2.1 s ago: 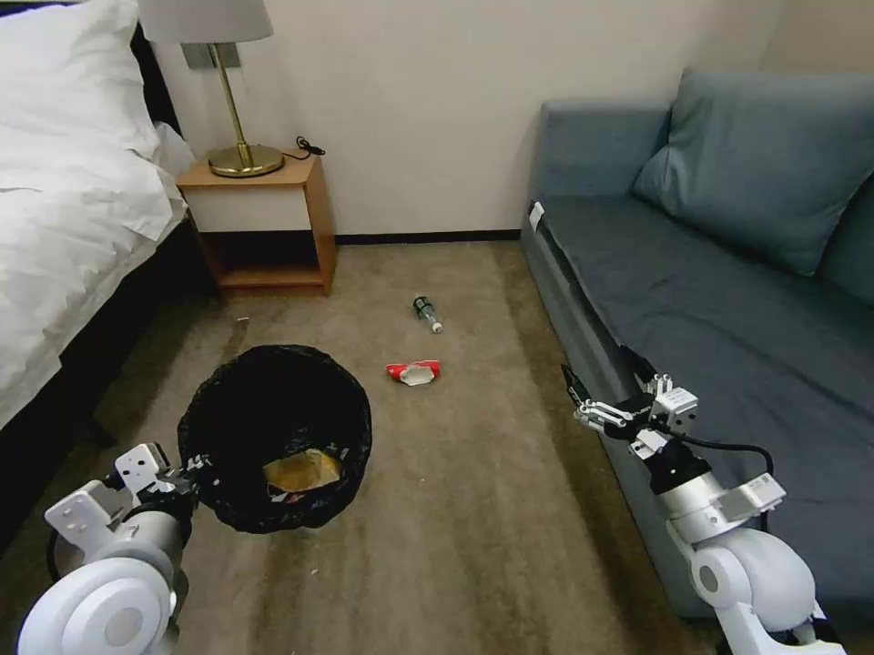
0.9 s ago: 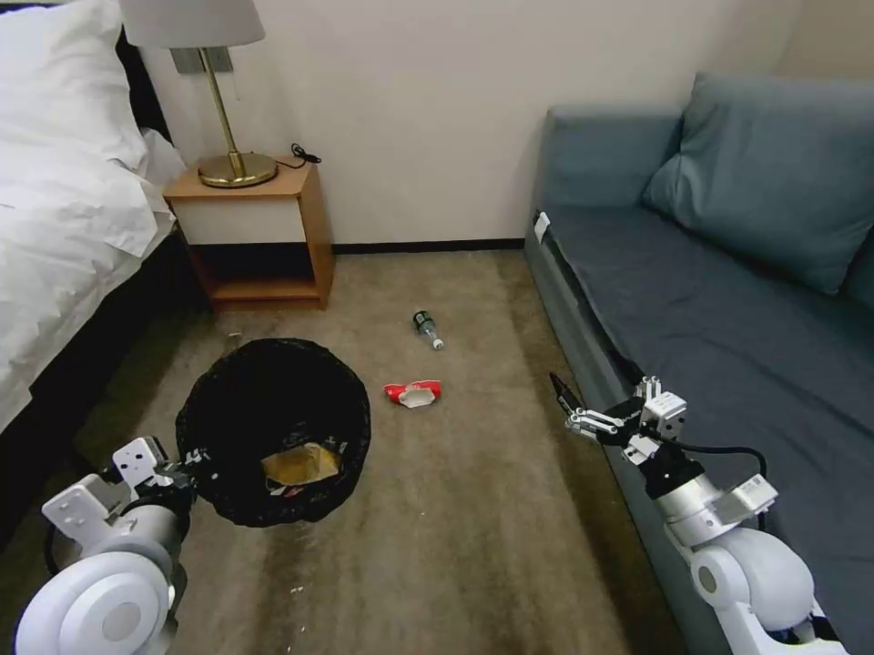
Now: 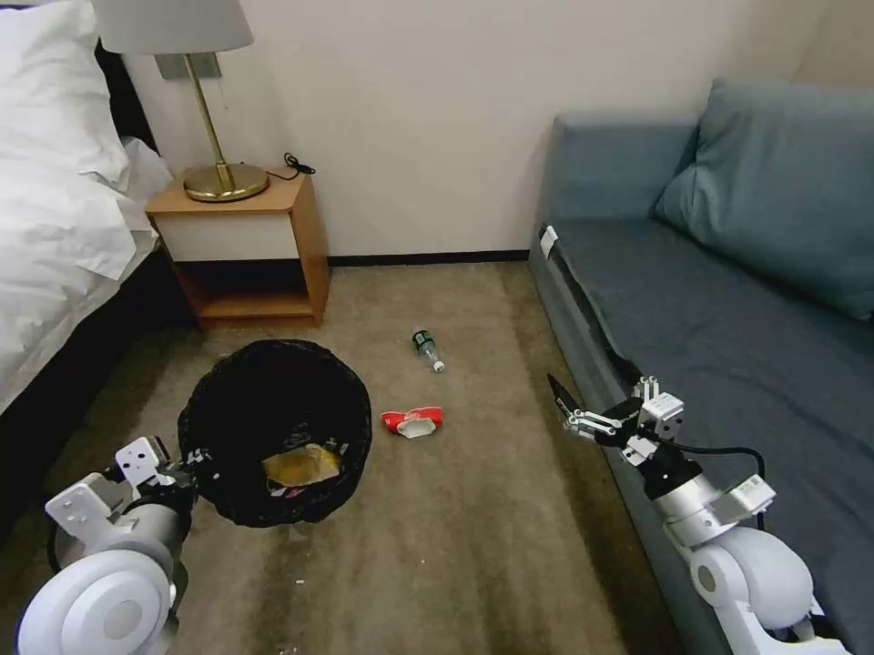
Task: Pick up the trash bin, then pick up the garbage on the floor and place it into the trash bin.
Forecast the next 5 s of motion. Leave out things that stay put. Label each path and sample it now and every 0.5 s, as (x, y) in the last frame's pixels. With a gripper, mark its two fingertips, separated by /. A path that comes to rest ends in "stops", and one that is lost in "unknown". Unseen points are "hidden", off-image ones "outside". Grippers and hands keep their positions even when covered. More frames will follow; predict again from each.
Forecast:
red and white wrapper: (412, 422) (410, 439) (409, 464) (408, 489) (408, 514) (407, 537) (407, 546) stops
plastic bottle with green label: (427, 349) (426, 363) (426, 380) (426, 398) (426, 415) (426, 431) stops
robot's right gripper: (608, 353)/(552, 379) (606, 353)/(550, 380) (602, 354)/(547, 380) (595, 361)/(541, 388) (590, 366)/(538, 392) (588, 366)/(536, 393) (584, 365)/(533, 394) (515, 343)/(482, 378) (416, 393)/(404, 441) (397, 463)/(400, 515) (390, 521)/(396, 576)

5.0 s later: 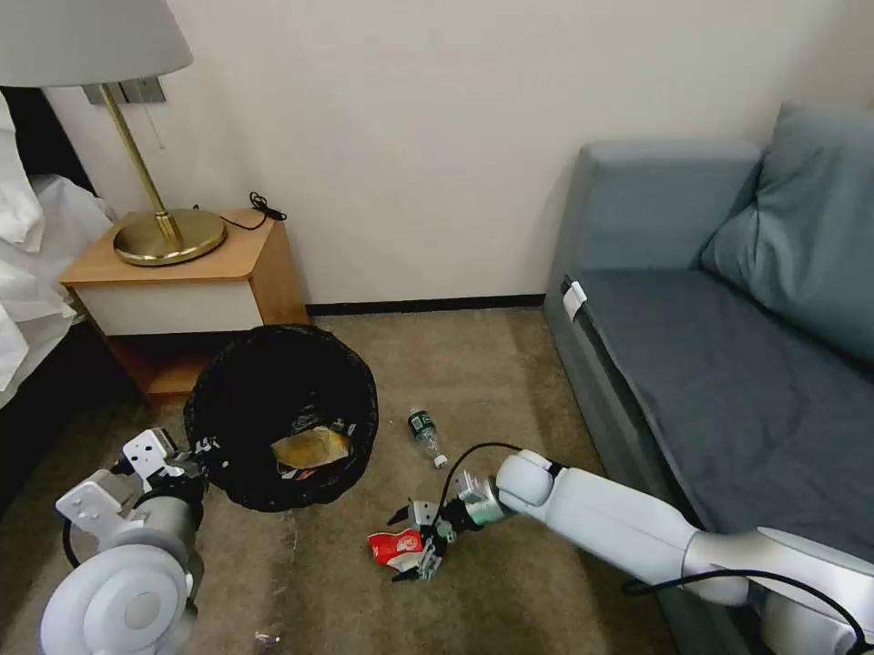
red and white wrapper: (407, 546) (407, 546) (407, 546) (406, 547) (405, 546) (404, 543) (467, 450) (506, 318) (460, 284) (366, 335) (272, 385)
robot's right gripper: (390, 521)/(396, 576) (390, 533)/(392, 588) (391, 527)/(395, 582) (397, 525)/(400, 571) (405, 530)/(407, 565) (406, 539)/(406, 546) (450, 476)/(449, 476) (537, 304)/(537, 305) (410, 265)/(410, 265) (269, 329)/(269, 330) (252, 397)/(252, 397)

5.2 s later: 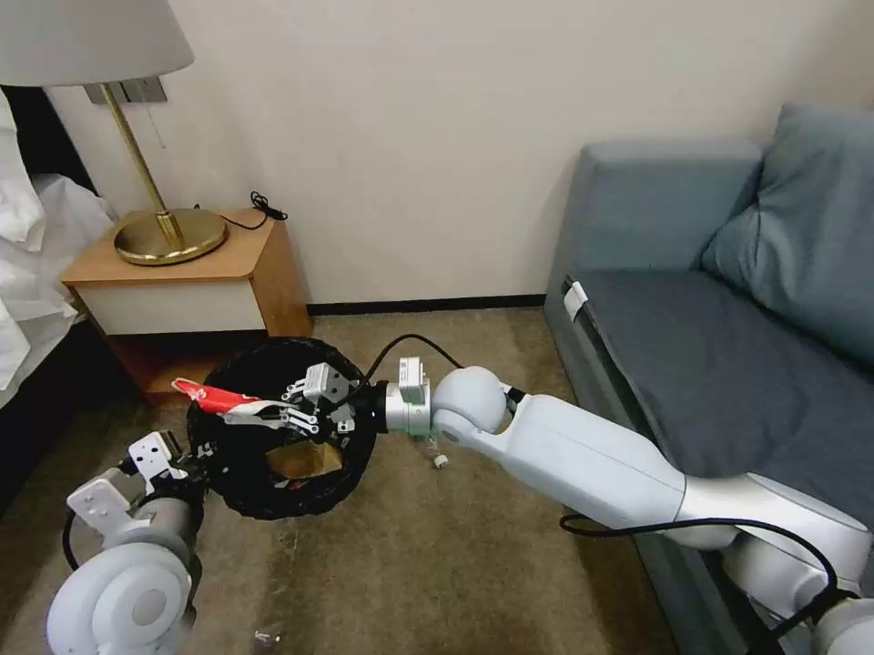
trash bin with black liner: (281, 429) (281, 427) (283, 426) (287, 430) (285, 432) (274, 428) (264, 424) (234, 409) (220, 403) (226, 406) (228, 407)
red and white wrapper: (235, 405) (273, 445) (282, 431) (294, 438) (302, 434) (284, 448) (265, 463) (235, 449) (225, 444) (231, 447) (234, 448)
robot's left gripper: (214, 439)/(215, 439) (214, 437)/(215, 436) (215, 436)/(216, 435) (218, 441)/(218, 440) (223, 444)/(224, 443) (228, 444)/(229, 444) (192, 435)/(193, 434) (158, 423)/(159, 422) (145, 418)/(146, 418) (149, 421)/(150, 421) (153, 423)/(154, 422)
robot's right gripper: (246, 408)/(245, 411) (276, 382)/(264, 420) (290, 352)/(269, 415) (278, 359)/(275, 426) (271, 344)/(309, 400) (273, 349)/(327, 393) (341, 170)/(319, 238) (475, 136)/(425, 156) (540, 263)/(493, 273) (527, 291)/(481, 307) (524, 297)/(478, 317)

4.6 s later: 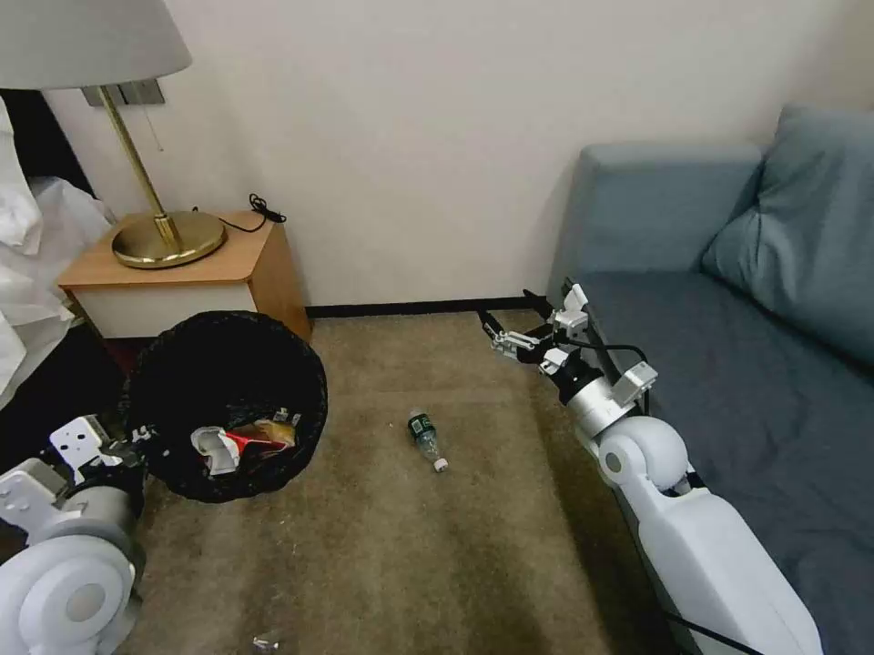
trash bin with black liner: (227, 407) (228, 407) (230, 407) (235, 403) (242, 404) (249, 406) (255, 408) stops
red and white wrapper: (232, 448) (234, 448) (237, 448) (242, 443) (249, 444) (257, 446) (264, 448) stops
plastic bottle with green label: (426, 439) (426, 454) (426, 467) (426, 474) stops
robot's left gripper: (151, 422)/(152, 422) (154, 424)/(155, 423) (155, 423)/(156, 422) (161, 417)/(162, 417) (166, 417)/(167, 417) (176, 420)/(177, 419) (185, 424)/(186, 423) stops
robot's right gripper: (525, 293)/(479, 310) (522, 297)/(477, 318) (515, 307)/(470, 329) (500, 330)/(459, 352) (425, 372)/(384, 386) (445, 401)/(406, 418) (455, 436)/(416, 453) (445, 444)/(406, 459) (436, 456)/(398, 471) (436, 464)/(399, 480) (432, 469)/(409, 479)

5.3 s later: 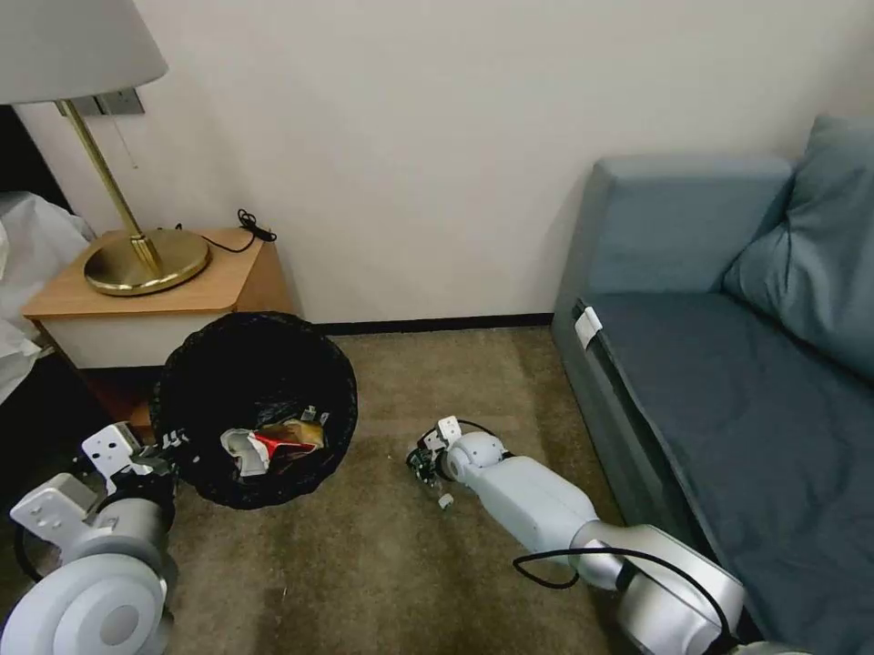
trash bin with black liner: (254, 411) (254, 409) (268, 426) (282, 443) (293, 457) (288, 454) (291, 458) (289, 485) (293, 498) (300, 493) (309, 488)
red and white wrapper: (261, 450) (261, 449) (274, 465) (287, 481) (297, 494) (294, 494) (300, 499) (302, 516) (306, 525) (311, 516) (317, 506)
plastic bottle with green label: (427, 475) (460, 368) (374, 355) (289, 342) (223, 342) (237, 397) (254, 468) (256, 492) (263, 504) (272, 495) (283, 482)
robot's left gripper: (181, 424)/(182, 424) (182, 423)/(182, 423) (195, 442)/(196, 441) (211, 464)/(212, 464) (228, 471)/(229, 471) (224, 471)/(225, 470) (227, 481)/(228, 480) (228, 510)/(229, 510) (242, 525)/(242, 524) (234, 525)/(249, 510) (190, 484)/(240, 454)
robot's right gripper: (429, 469)/(417, 474) (461, 361)/(454, 361) (456, 192)/(448, 193) (266, 258)/(256, 263) (222, 345)/(212, 353) (242, 401)/(227, 419) (282, 398)/(245, 443) (394, 256)/(353, 292) (438, 291)/(400, 327) (457, 300)/(419, 333) (552, 292)/(509, 308)

